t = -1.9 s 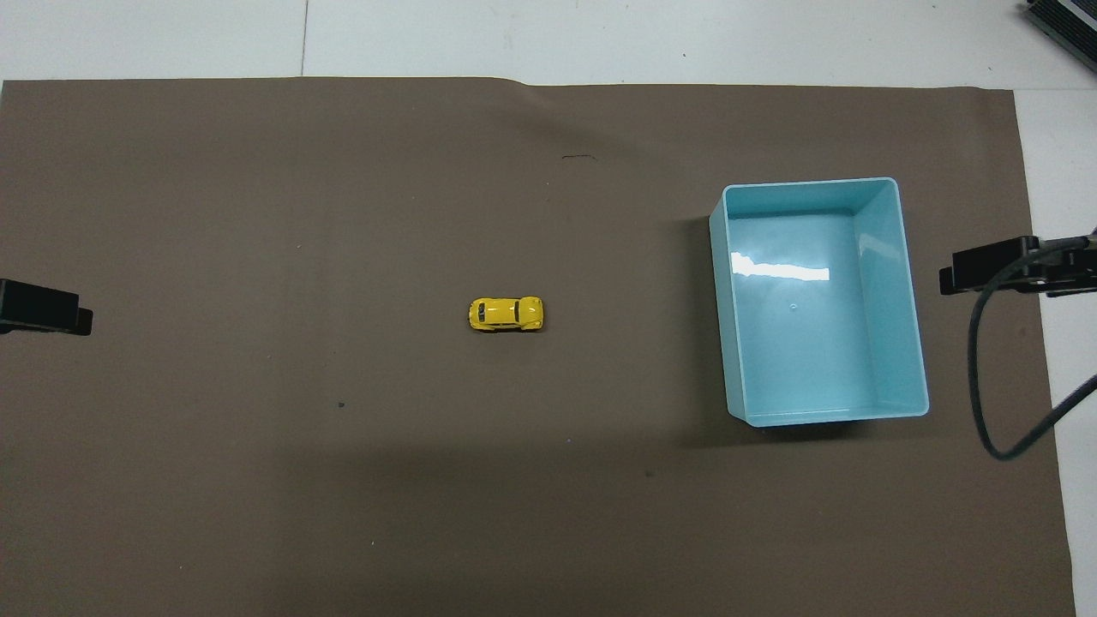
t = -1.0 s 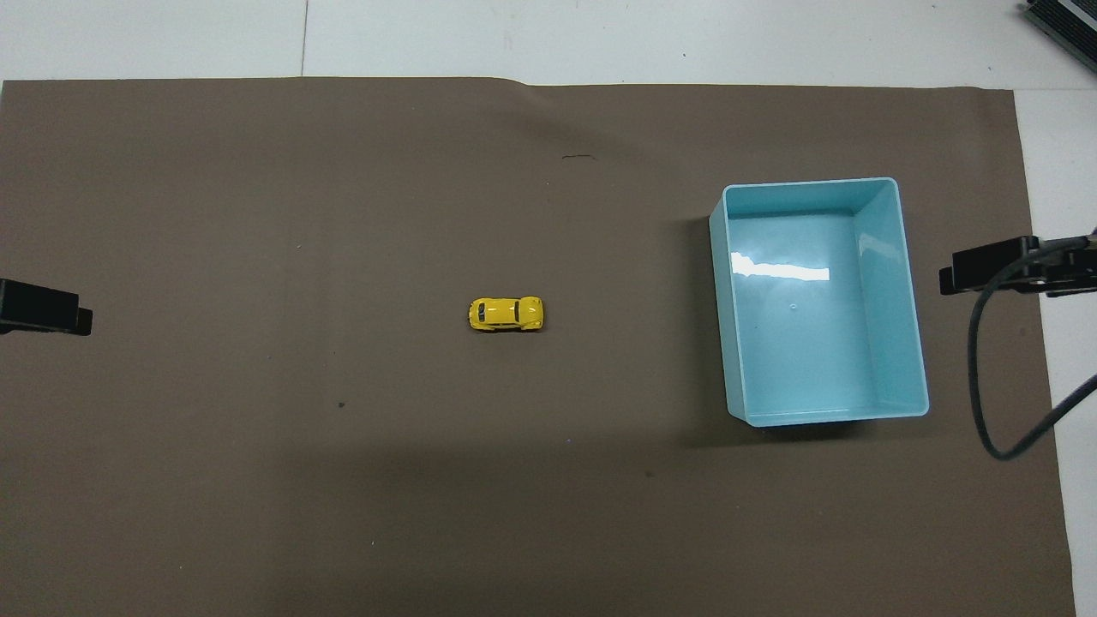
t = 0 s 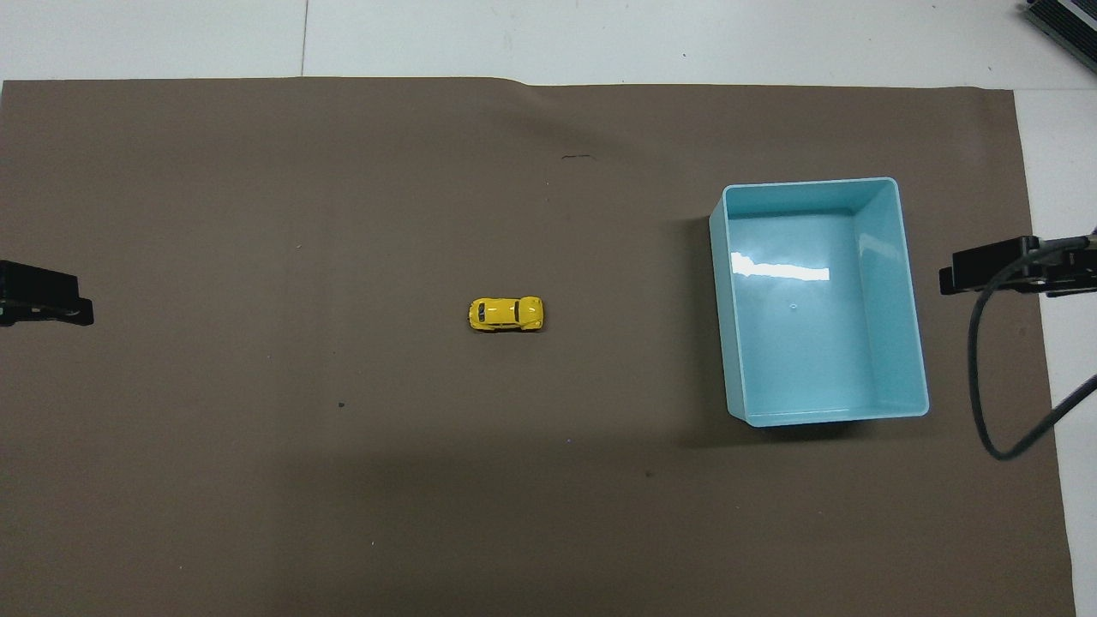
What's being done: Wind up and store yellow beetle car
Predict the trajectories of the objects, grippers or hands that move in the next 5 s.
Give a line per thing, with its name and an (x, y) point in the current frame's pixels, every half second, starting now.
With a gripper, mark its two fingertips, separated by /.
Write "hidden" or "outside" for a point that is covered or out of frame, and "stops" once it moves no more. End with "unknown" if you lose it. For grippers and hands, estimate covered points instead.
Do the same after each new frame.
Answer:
robot's left gripper: (78, 310)/outside (75, 296)/outside (71, 295)/(4, 384) (89, 290)/(55, 385) (149, 275)/(143, 365) (210, 252)/(208, 338) (276, 230)/(287, 307) (367, 242)/(382, 310) (424, 254)/(440, 316) (485, 273)/(501, 330) (504, 286)/(517, 343)

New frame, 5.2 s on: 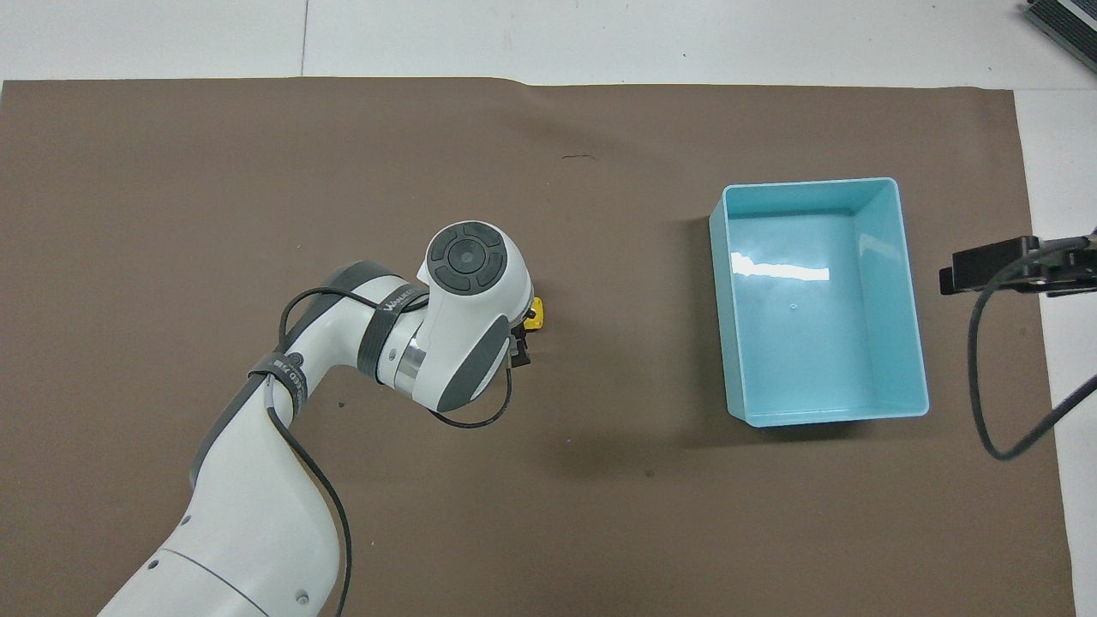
yellow beetle toy car: (506, 314) (506, 314) (506, 314) (507, 316) (505, 318) (489, 317) (465, 315) (455, 315) (459, 317) (527, 315) (654, 311)
robot's left gripper: (504, 289)/(515, 346) (501, 295)/(509, 353) (498, 289)/(506, 345) (501, 304)/(504, 331) (500, 303)/(501, 330) (482, 302)/(484, 329) (458, 301)/(460, 328) (447, 300)/(448, 327) (435, 290)/(437, 335) (423, 277)/(426, 335) (422, 277)/(426, 335)

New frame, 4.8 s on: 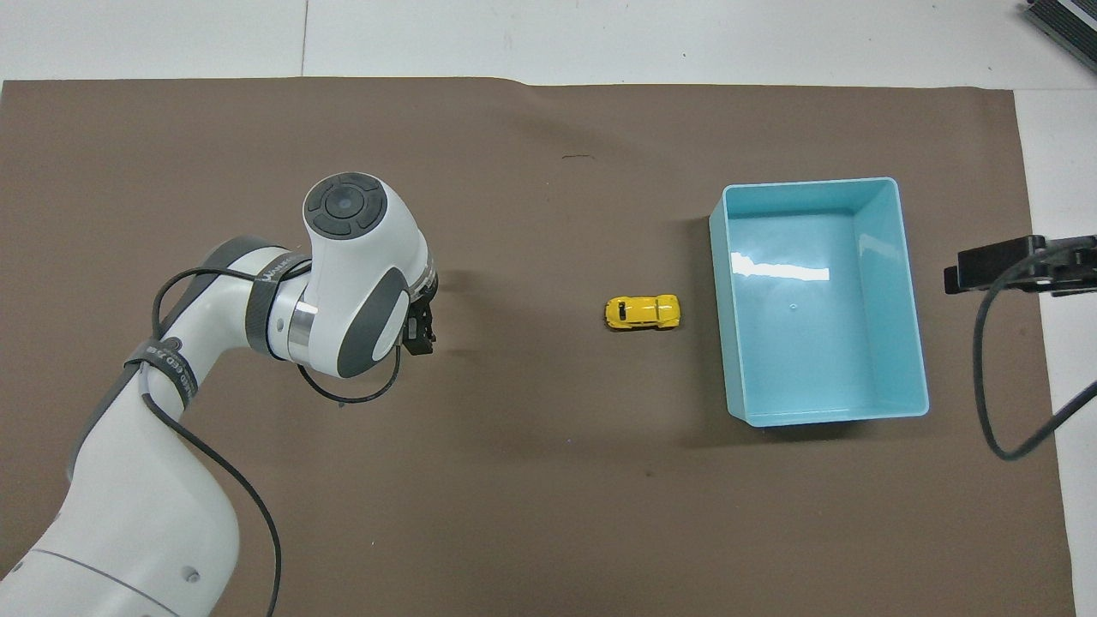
yellow beetle toy car: (643, 312) (667, 311) stops
robot's left gripper: (423, 277)/(426, 335) (418, 270)/(421, 329) (401, 239)/(397, 303) (365, 206)/(361, 277) (312, 219)/(287, 292) (252, 212)/(209, 280) (201, 218)/(139, 275) (187, 250)/(109, 284) (135, 284)/(46, 297) (96, 289)/outside (81, 295)/outside
robot's right gripper: (1053, 283)/(953, 281) (1066, 275)/(967, 290) (1021, 248)/(935, 300) (950, 218)/(894, 302) (902, 210)/(875, 303) (802, 218)/(791, 304) (746, 208)/(737, 286) (716, 212)/(715, 287) (696, 233)/(696, 303) (684, 258)/(685, 322) (675, 281)/(676, 342)

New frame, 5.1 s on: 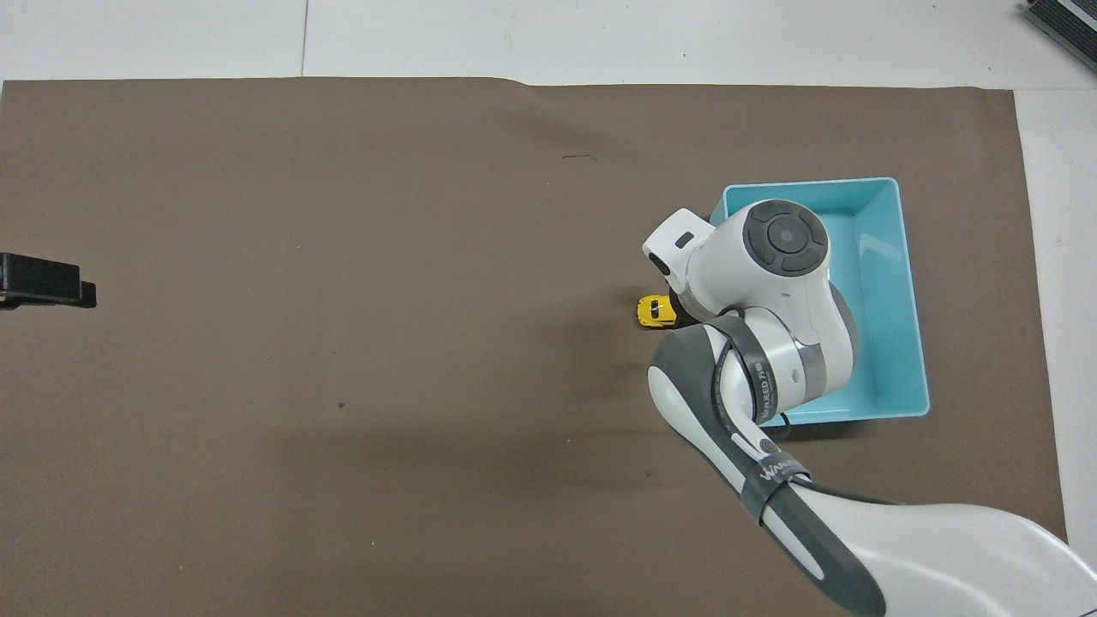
yellow beetle toy car: (674, 310) (674, 310) (674, 310) (674, 314) (671, 305) (674, 288) (695, 262) (744, 258) (782, 272) (815, 303) (825, 317)
robot's right gripper: (677, 285)/(679, 345) (680, 285)/(683, 344) (676, 288)/(678, 340) (675, 300)/(676, 328) (671, 294)/(672, 322) (678, 263)/(679, 293) (697, 242)/(698, 274) (747, 242)/(749, 275) (785, 263)/(788, 295) (821, 286)/(825, 316) (821, 300)/(825, 331)

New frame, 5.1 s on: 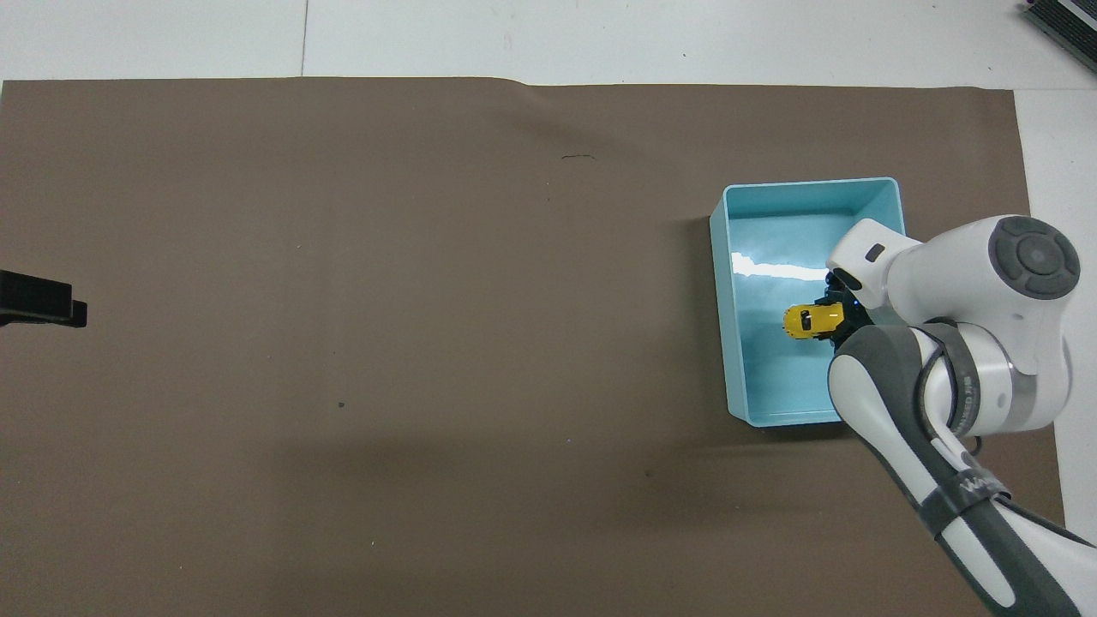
robot's right gripper: (822, 302)/(826, 332) (818, 307)/(821, 336) (809, 307)/(812, 336) (806, 309)/(809, 337) (806, 306)/(810, 343) (808, 291)/(814, 350) (821, 271)/(827, 333) (842, 246)/(848, 313) (864, 224)/(870, 295) (918, 209)/(912, 287) (944, 203)/(915, 280)

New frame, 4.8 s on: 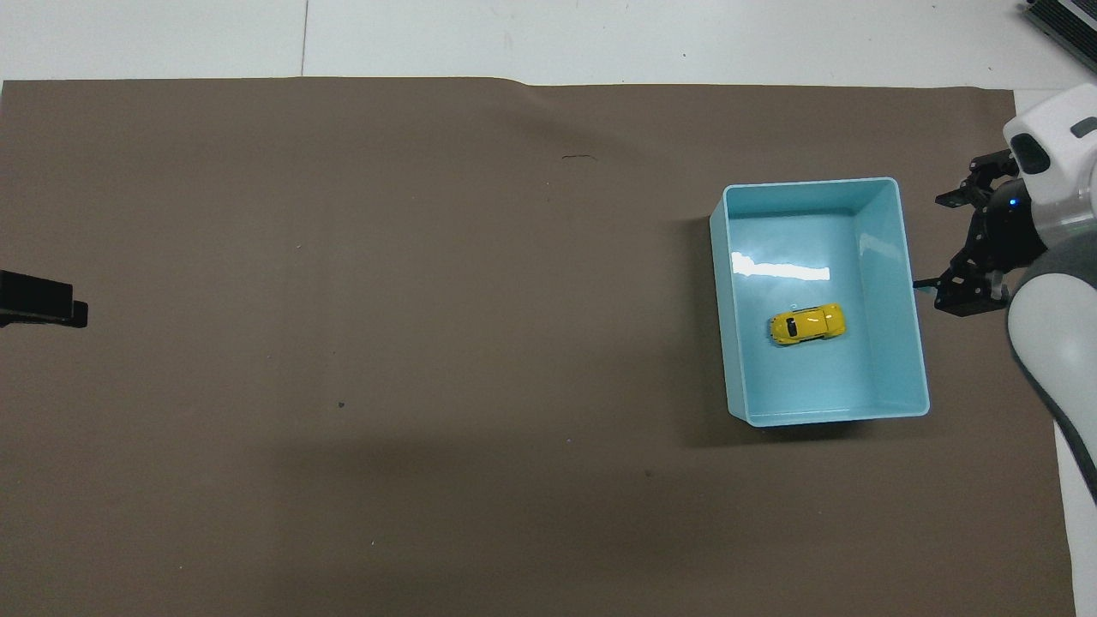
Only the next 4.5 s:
robot's right gripper: (947, 204)/(924, 282) (963, 207)/(917, 277) (1005, 221)/(932, 276) (1014, 252)/(928, 282) (1036, 277)/(936, 276) (1048, 287)/(948, 279) (1050, 285)/(949, 278) (1044, 284)/(943, 278) (1048, 285)/(947, 277) (1058, 285)/(957, 276)

